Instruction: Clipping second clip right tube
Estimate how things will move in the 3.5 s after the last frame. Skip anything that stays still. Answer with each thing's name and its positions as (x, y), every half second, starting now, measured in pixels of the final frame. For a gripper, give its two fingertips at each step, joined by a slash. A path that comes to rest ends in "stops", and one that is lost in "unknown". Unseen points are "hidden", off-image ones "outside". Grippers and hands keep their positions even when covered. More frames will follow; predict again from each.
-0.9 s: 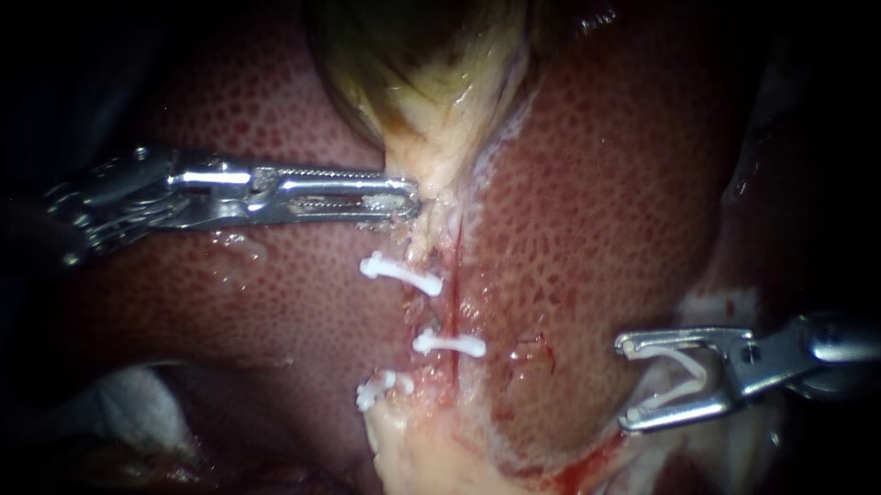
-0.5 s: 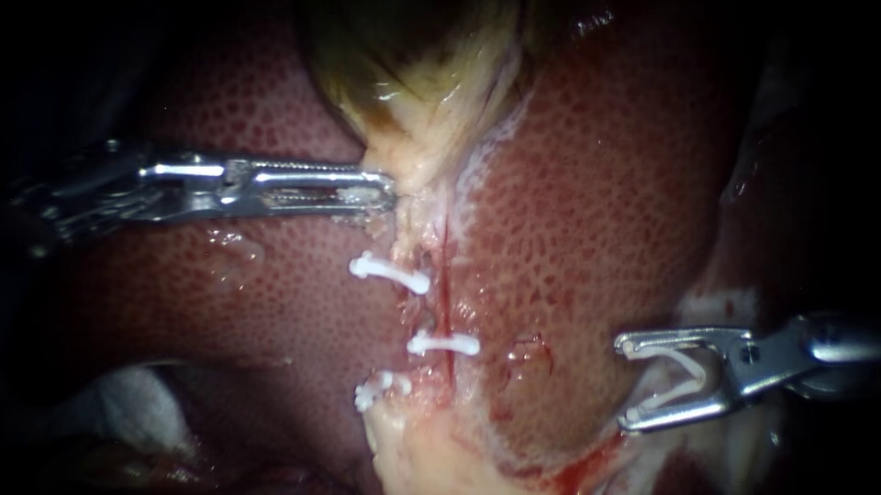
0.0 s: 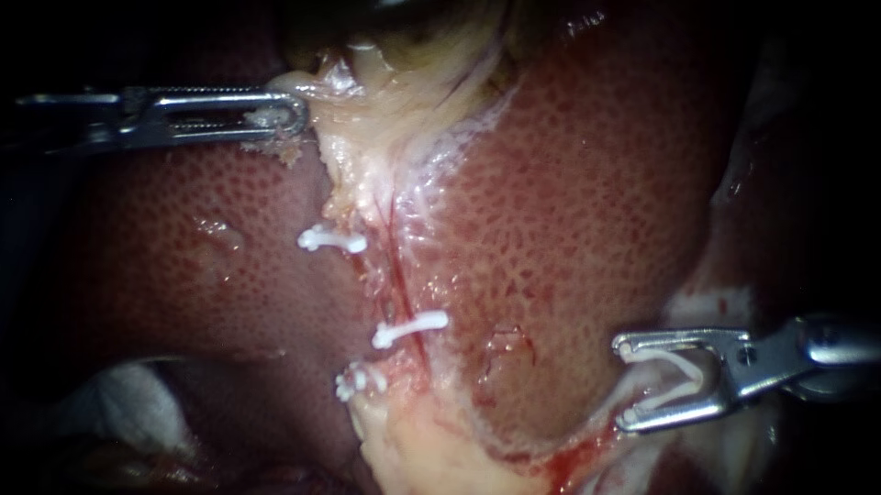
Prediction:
white surgical clip: (668, 381) (588, 354) (509, 327) (442, 307) (422, 317) (399, 321) (390, 331) (383, 340)
closed white surgical clip: (412, 327) (411, 327) (410, 327) (409, 327) (406, 328) (396, 334) (391, 340) (388, 345)
right gripper: (617, 342)/(621, 424) (545, 318)/(541, 396) (473, 294)/(461, 368) (414, 278)/(393, 346) (400, 290)/(376, 350) (372, 296)/(351, 351) (360, 312)/(344, 361) (351, 325)/(339, 368)

